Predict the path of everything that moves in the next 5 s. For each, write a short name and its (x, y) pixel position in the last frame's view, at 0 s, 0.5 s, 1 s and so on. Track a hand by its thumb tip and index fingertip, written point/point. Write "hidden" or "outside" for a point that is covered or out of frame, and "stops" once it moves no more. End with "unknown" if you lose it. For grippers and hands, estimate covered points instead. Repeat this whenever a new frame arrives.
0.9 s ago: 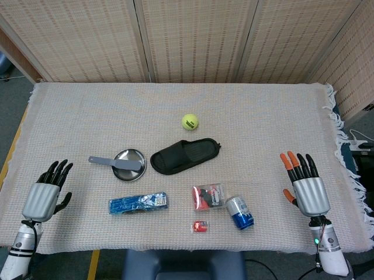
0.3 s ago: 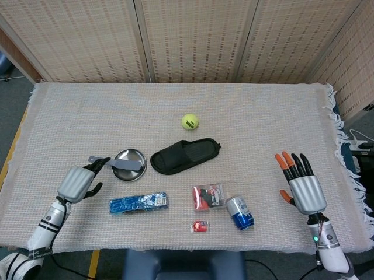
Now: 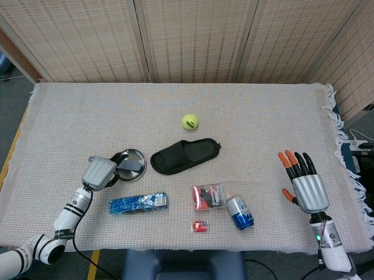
grey shoe brush: (115, 163) (115, 163) (115, 163) (115, 164) (116, 164) (121, 159) (131, 153) (136, 152) (142, 152) (150, 153) (147, 151)
left robot hand: (117, 176)/(127, 155) (121, 174)/(130, 155) (119, 172)/(126, 156) (120, 172)/(127, 155) (121, 171)/(128, 155) (125, 166)/(131, 150) (135, 160)/(141, 144) (140, 159)/(146, 142) (145, 160)/(151, 142) (153, 160)/(160, 144) (151, 159)/(158, 142)
right robot hand: (283, 190)/(279, 153) (282, 192)/(278, 155) (280, 193)/(276, 156) (280, 194)/(274, 157) (279, 194)/(273, 157) (263, 178)/(254, 153) (236, 161)/(224, 149) (224, 159)/(212, 149) (217, 160)/(204, 146) (215, 161)/(202, 148) (215, 162)/(202, 149)

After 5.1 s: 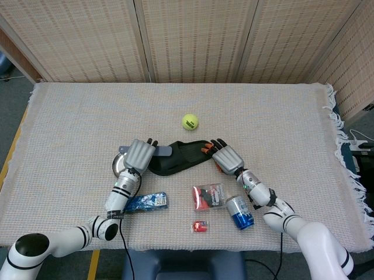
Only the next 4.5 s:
grey shoe brush: (146, 150) (153, 153) (152, 152) (150, 152) (148, 151) (142, 149) (126, 151) (107, 157) (109, 160) (115, 159)
left robot hand: (151, 158)/(157, 142) (157, 160)/(164, 145) (155, 159)/(162, 143) (156, 160)/(162, 146) (155, 159)/(160, 145) (149, 157)/(154, 143) (135, 160)/(139, 146) (118, 166)/(119, 152) (120, 168)/(122, 154) (125, 169)/(127, 152)
right robot hand: (215, 162)/(202, 149) (216, 162)/(202, 150) (217, 162)/(203, 150) (218, 162)/(204, 149) (218, 162)/(205, 149) (218, 161)/(204, 147) (217, 160)/(203, 138) (217, 164)/(203, 133) (221, 166)/(206, 135) (225, 168)/(211, 136)

